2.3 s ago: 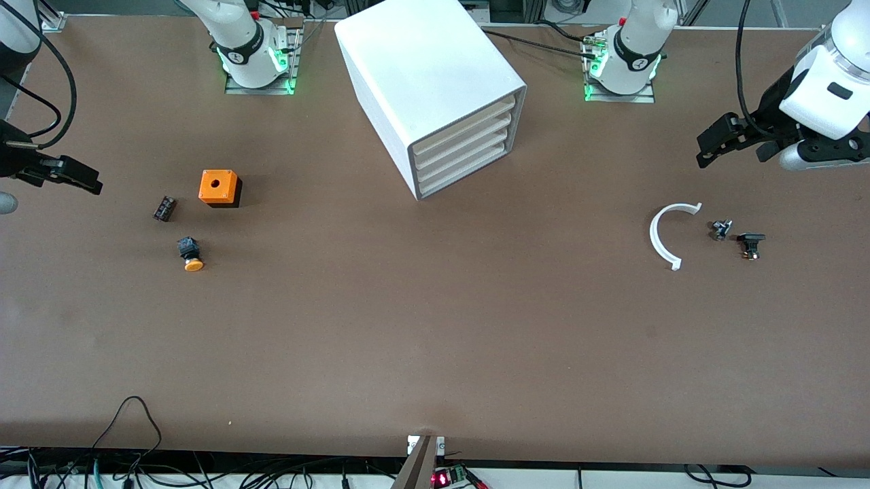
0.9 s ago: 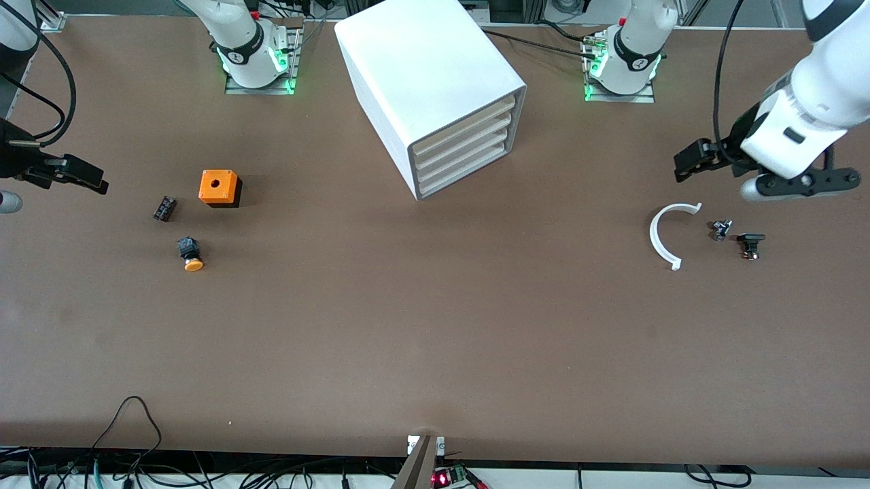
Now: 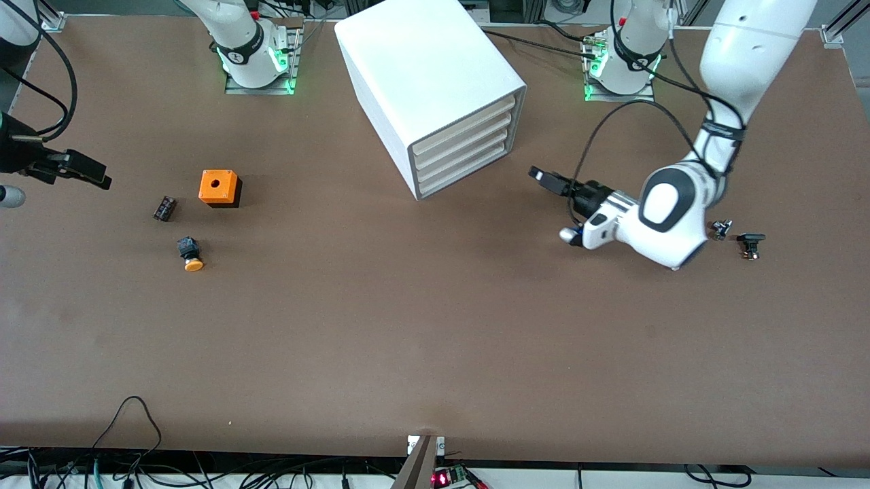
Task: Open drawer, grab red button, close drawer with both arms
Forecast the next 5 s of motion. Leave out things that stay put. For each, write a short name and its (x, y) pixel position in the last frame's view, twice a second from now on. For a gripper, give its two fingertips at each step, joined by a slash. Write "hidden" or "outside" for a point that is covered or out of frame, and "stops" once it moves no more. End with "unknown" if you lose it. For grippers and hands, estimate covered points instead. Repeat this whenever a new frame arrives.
white drawer: (434, 98) (434, 98) (434, 98) (453, 126) (477, 159) (488, 175) stops
robot's left gripper: (531, 170)/(549, 175) (484, 133)/(501, 143) (471, 132)/(484, 139) (508, 182)/(513, 185) (545, 216)/(556, 222) (615, 231)/(651, 253) (696, 195)/(742, 217) (725, 179)/(779, 199) stops
robot's right gripper: (56, 179)/(106, 184) (59, 169)/(109, 174) (59, 168)/(109, 174) (54, 168)/(104, 174) (89, 179)/(137, 181) (160, 212)/(206, 207) (266, 232)/(312, 216) (352, 234)/(389, 205) (435, 228)/(460, 192) (458, 219)/(473, 181) (477, 212)/(482, 175)

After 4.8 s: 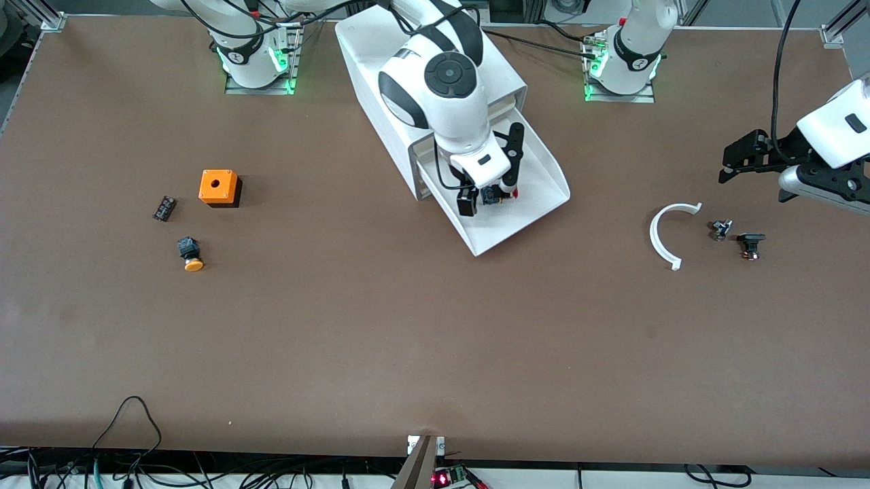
red push button: (499, 193) (499, 193) (499, 193) (499, 193) (499, 193) (500, 193) (503, 194) (477, 209) (407, 242) (345, 249) (283, 257)
robot's left gripper: (723, 178)/(777, 196) (723, 178)/(778, 196) (723, 178)/(778, 196) (723, 178)/(778, 196) (713, 177)/(768, 195) (711, 176)/(765, 195) (726, 180)/(781, 195) (719, 185)/(775, 193) (652, 217)/(700, 222) (561, 243)/(600, 236) (523, 247)/(558, 237)
robot's right gripper: (470, 212)/(478, 175) (481, 218)/(484, 181) (479, 223)/(480, 188) (484, 219)/(483, 185) (487, 217)/(486, 182) (490, 207)/(489, 189) (491, 206)/(490, 191) (487, 209)/(489, 192) (383, 248)/(396, 231) (266, 260)/(286, 252) (219, 258)/(238, 255)

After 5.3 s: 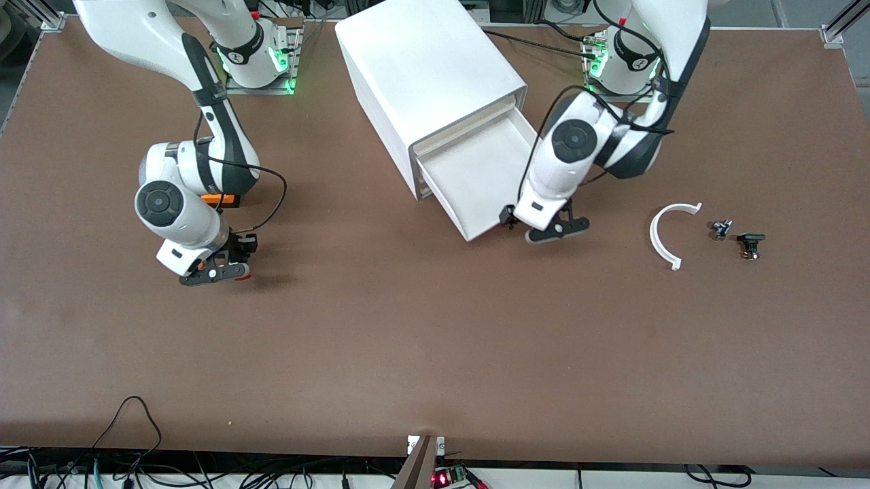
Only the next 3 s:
white drawer: (480, 162) (451, 122) (434, 98) stops
robot's left gripper: (511, 225)/(546, 217) (480, 189)/(515, 182) (459, 165)/(495, 161) (511, 218)/(546, 207) (617, 214)/(662, 211) (708, 156)/(765, 160) (706, 167)/(763, 173)
robot's right gripper: (227, 257)/(244, 254) (233, 249)/(253, 247) (207, 246)/(246, 251) (157, 240)/(206, 248) (86, 214)/(136, 228) (50, 186)/(102, 196) (59, 168)/(109, 175)

